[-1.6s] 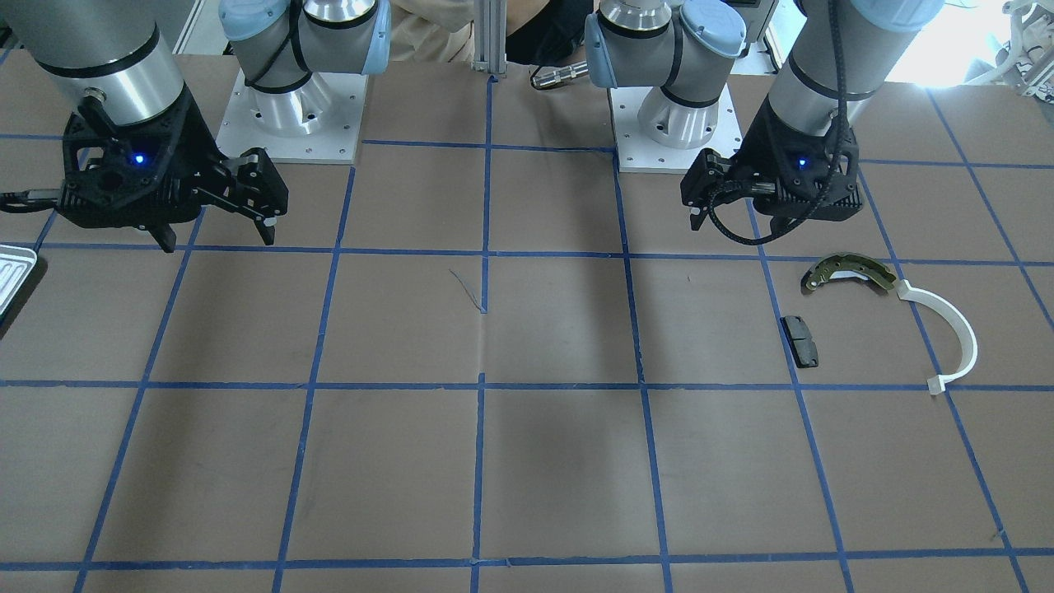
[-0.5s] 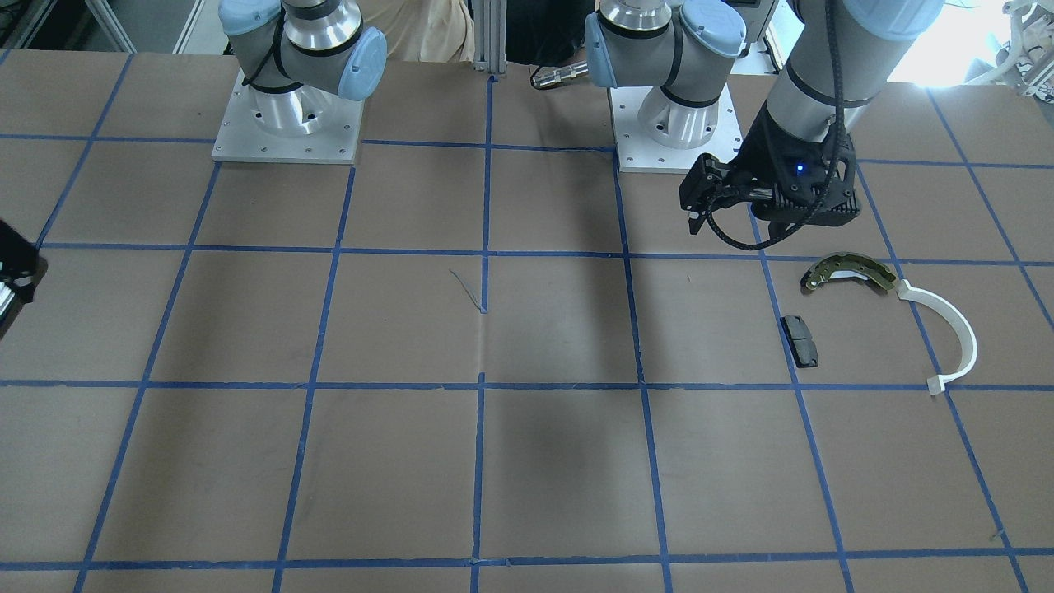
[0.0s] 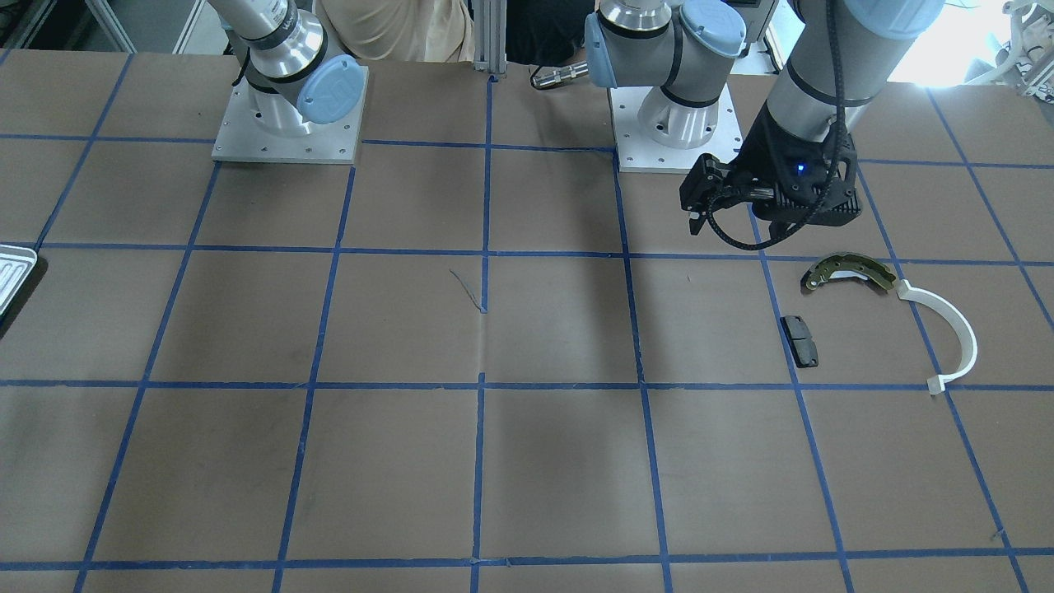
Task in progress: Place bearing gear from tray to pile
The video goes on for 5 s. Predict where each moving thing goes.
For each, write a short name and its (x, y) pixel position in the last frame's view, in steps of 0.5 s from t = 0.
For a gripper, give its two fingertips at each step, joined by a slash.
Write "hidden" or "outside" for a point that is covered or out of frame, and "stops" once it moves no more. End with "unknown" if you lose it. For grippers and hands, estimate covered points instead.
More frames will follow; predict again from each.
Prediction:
robot's right gripper: outside outside outside outside outside outside outside (24, 313)/(4, 315) (284, 322)/(266, 320) (495, 304)/(480, 300) (518, 319)/(483, 309)

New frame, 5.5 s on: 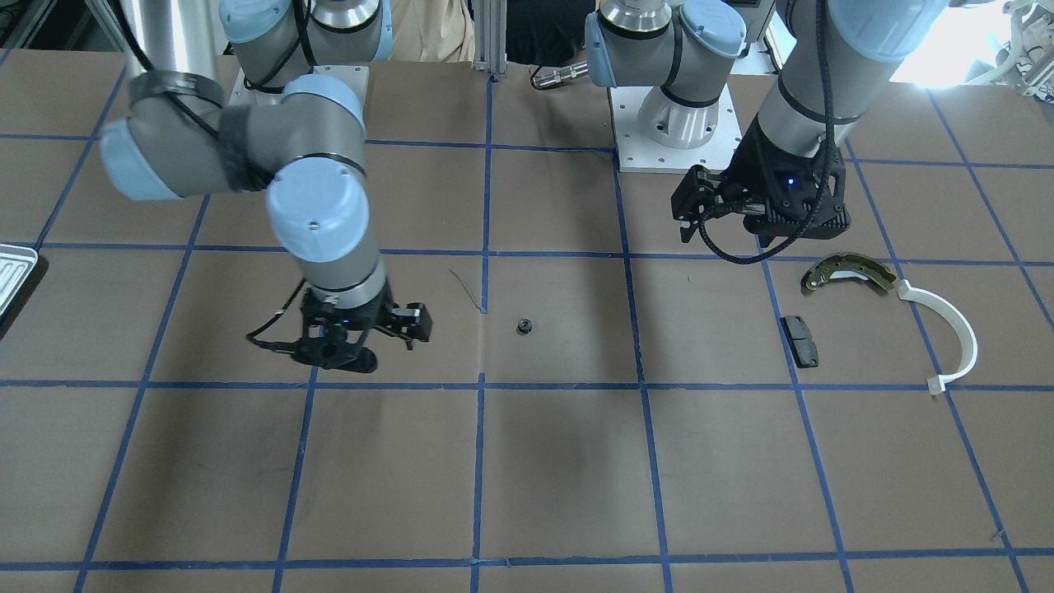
robot's left gripper: (754, 243)/(684, 239) (673, 262)/(608, 260) (604, 293)/(544, 289) (570, 310)/(513, 307) (557, 326)/(504, 322) (548, 329)/(508, 326) (537, 333)/(519, 332) (570, 344)/(552, 342) (690, 357)/(671, 355) (788, 353)/(768, 350) (854, 339)/(835, 335)
robot's right gripper: (406, 346)/(342, 334) (164, 339)/(83, 351) outside outside outside outside outside outside outside outside (70, 297)/(51, 306)

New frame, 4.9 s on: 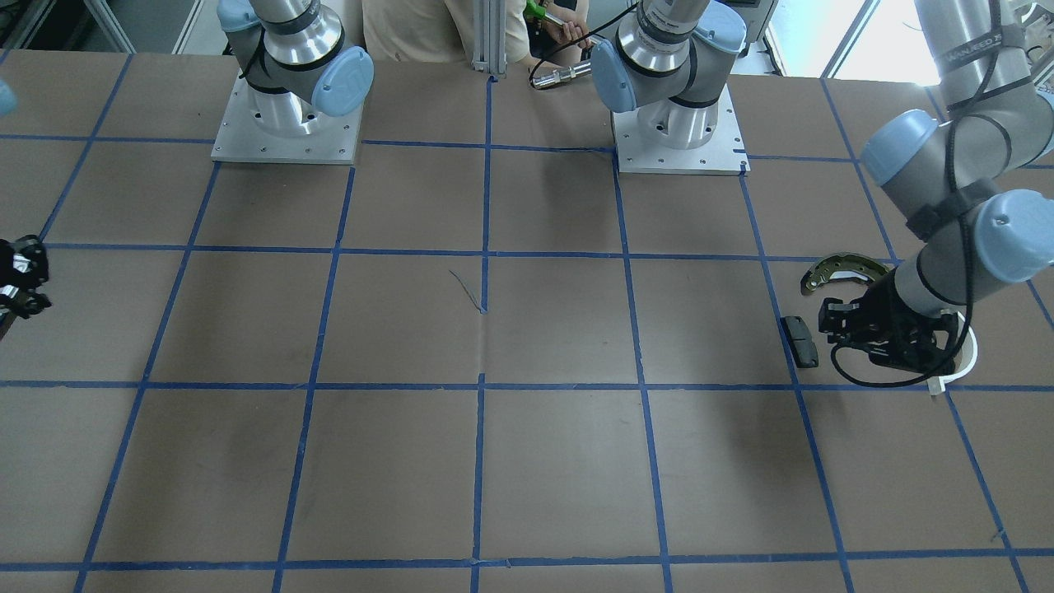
robot's left gripper: (843, 343)/(824, 340) (857, 329)/(839, 326) (843, 333)/(826, 331) (842, 339)/(826, 337) (847, 336)/(831, 334) (857, 334)/(833, 331) (873, 347)/(817, 341) (780, 343)/(714, 341) (646, 324)/(583, 323) (577, 320)/(520, 318) (560, 318)/(505, 314)
robot's right gripper: (31, 294)/(12, 304) (270, 300)/(253, 305) (434, 289)/(418, 290) (524, 306)/(510, 304) (527, 322)/(491, 315) (424, 334)/(356, 324) (363, 246)/(284, 240) (348, 205)/(265, 211) (303, 213)/(216, 216) (284, 210)/(194, 208) (275, 249)/(183, 248)

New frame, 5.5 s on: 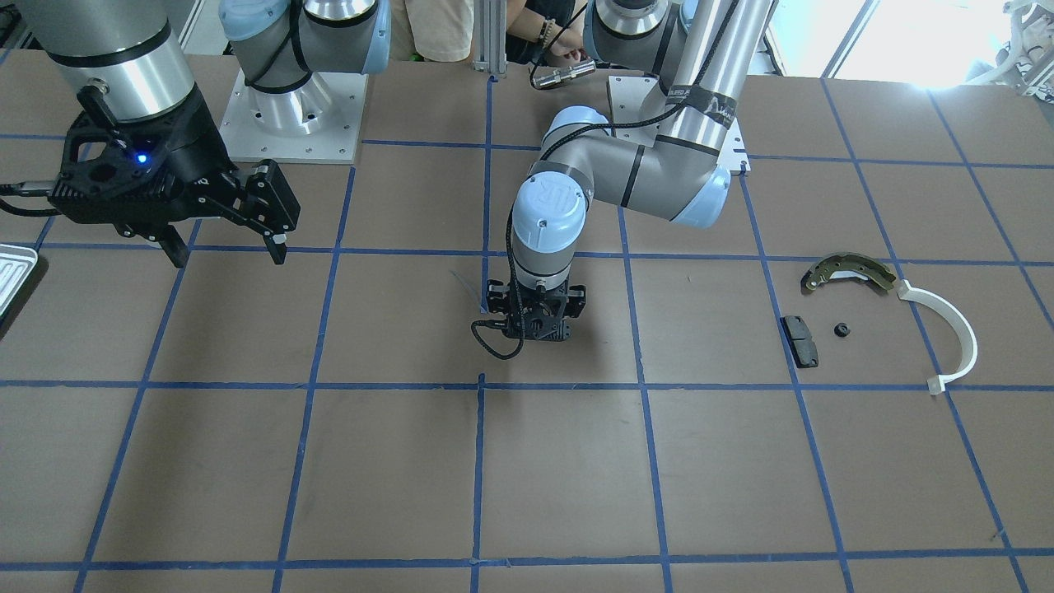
robot's left gripper: (553, 321)/(510, 319) (543, 323)/(518, 322) (553, 332)/(539, 331) (654, 359)/(639, 359) (816, 359)/(801, 359) (875, 336)/(861, 335) (873, 321)/(860, 320) (870, 323)/(858, 322) (867, 327)/(855, 325) (867, 327)/(853, 326) (901, 331)/(860, 327)

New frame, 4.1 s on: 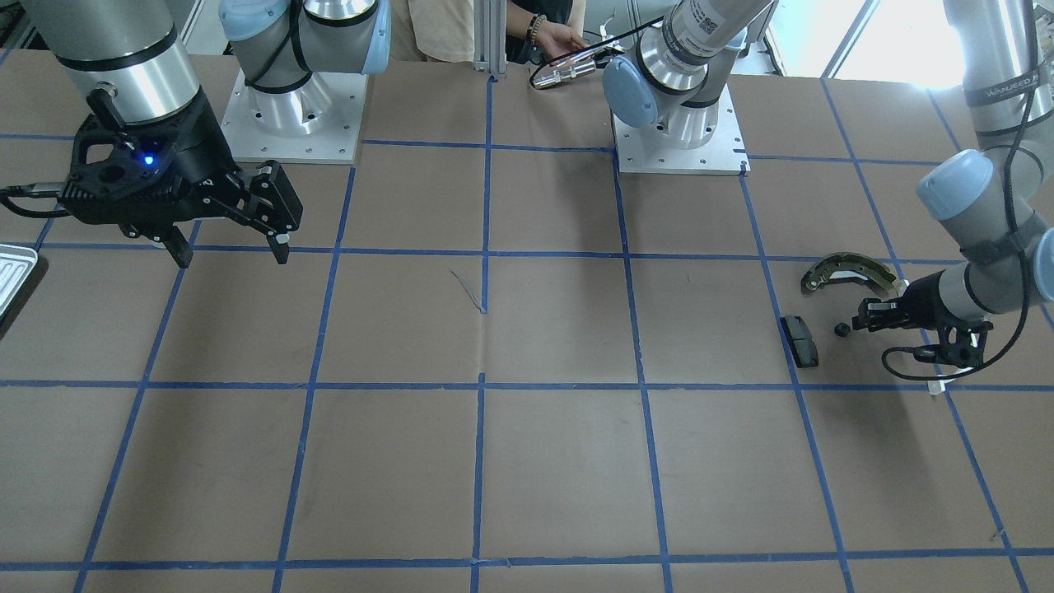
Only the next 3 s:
robot's left gripper: (866, 327)/(854, 326) (869, 327)/(852, 325) (909, 332)/(862, 329) (904, 323)/(839, 313) (816, 284)/(742, 265) (737, 250)/(665, 232) (717, 230)/(647, 212)

